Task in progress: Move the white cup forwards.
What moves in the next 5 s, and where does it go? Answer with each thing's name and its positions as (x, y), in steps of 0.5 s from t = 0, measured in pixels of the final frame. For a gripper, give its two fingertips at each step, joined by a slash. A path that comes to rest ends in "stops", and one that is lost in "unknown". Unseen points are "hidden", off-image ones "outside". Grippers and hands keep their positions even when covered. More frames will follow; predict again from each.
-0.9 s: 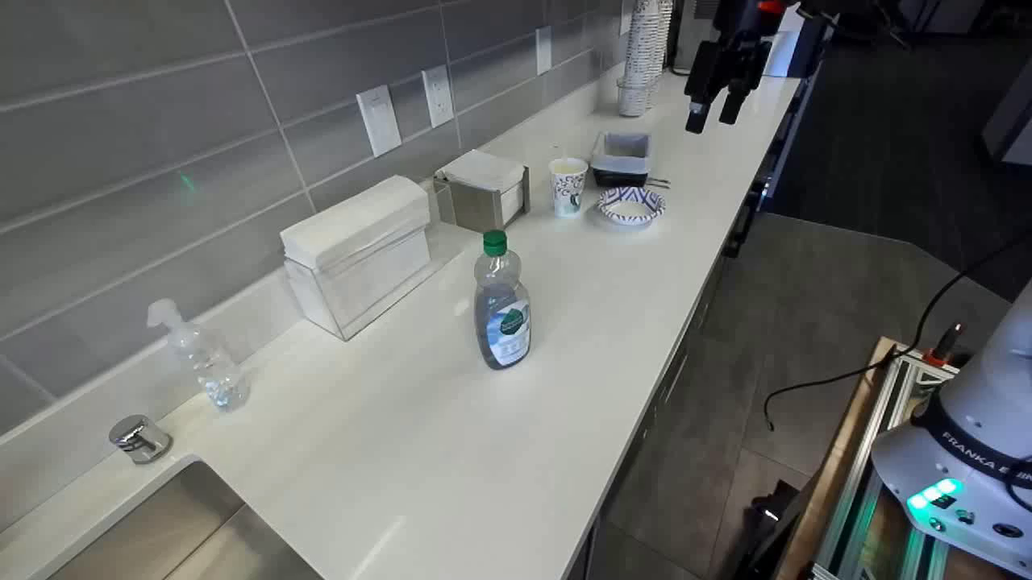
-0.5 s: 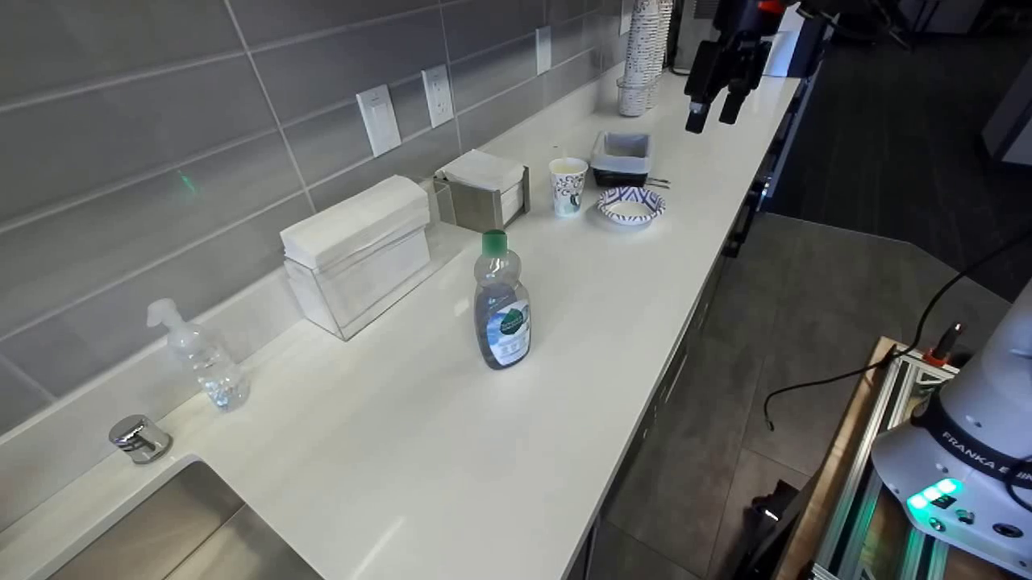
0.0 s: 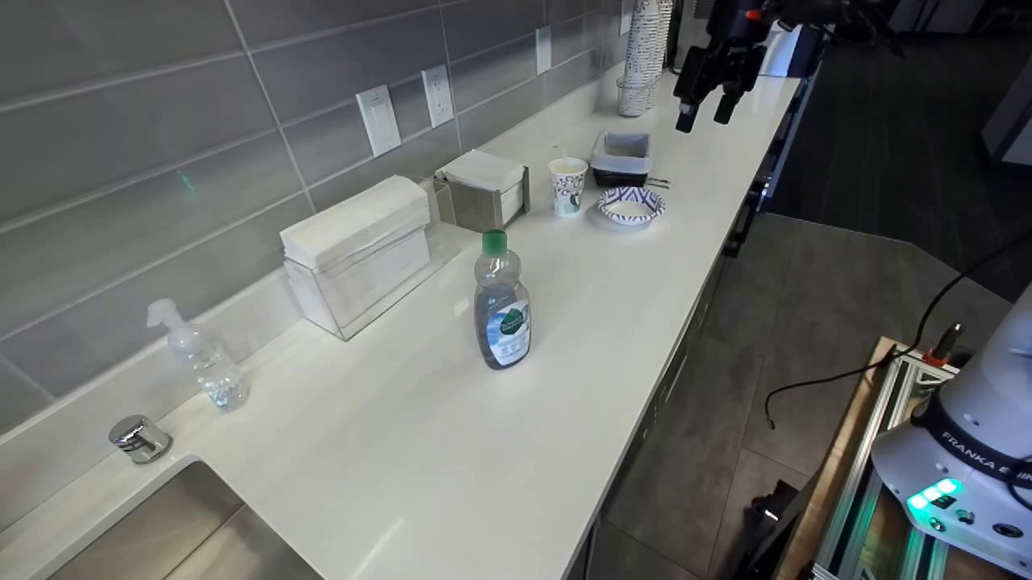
white patterned paper cup: (568, 187) (568, 187) (568, 187) (568, 187) (568, 187) (568, 187) (568, 187) (565, 185) (559, 180) (551, 172) (549, 169)
gripper: (720, 122)/(686, 131) (684, 126)/(645, 134) (644, 131)/(606, 135) (622, 142)/(584, 143) (620, 145)/(582, 145) (609, 160)/(577, 158) (594, 164)/(573, 162) (585, 166)/(573, 165) (578, 163)/(576, 163) (568, 148)/(566, 148) (566, 144)/(564, 144)

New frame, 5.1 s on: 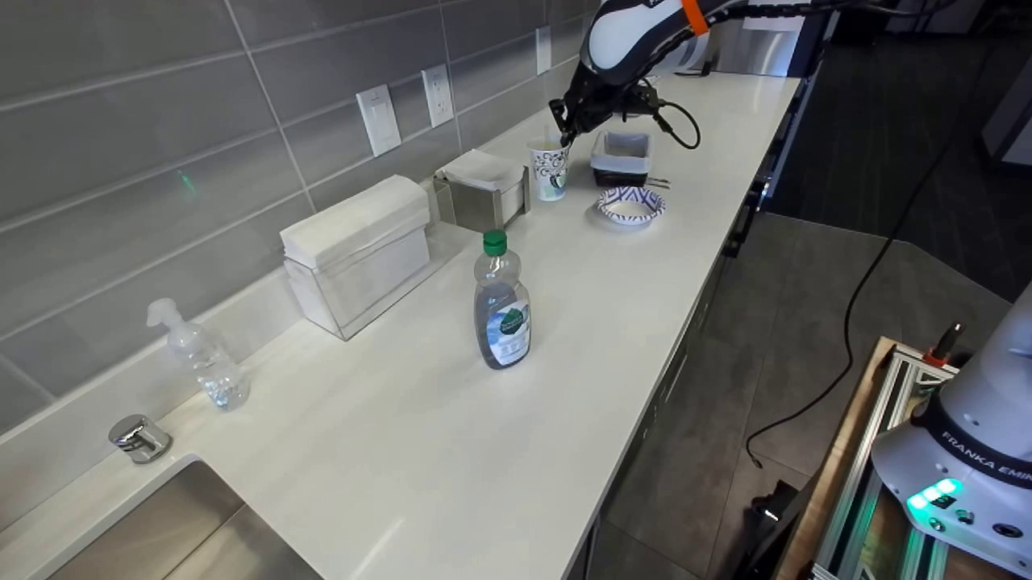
white patterned paper cup: (550, 169) (523, 184) (552, 208) (602, 223) (624, 235) stops
gripper: (566, 144)/(564, 144) (540, 158)/(538, 158) (567, 182)/(565, 182) (623, 195)/(622, 195) (645, 212)/(643, 212) (643, 214)/(641, 214) (641, 216)/(639, 216) (653, 221)/(627, 216) (643, 213)/(598, 201) (638, 215)/(588, 208) (705, 172)/(652, 178)

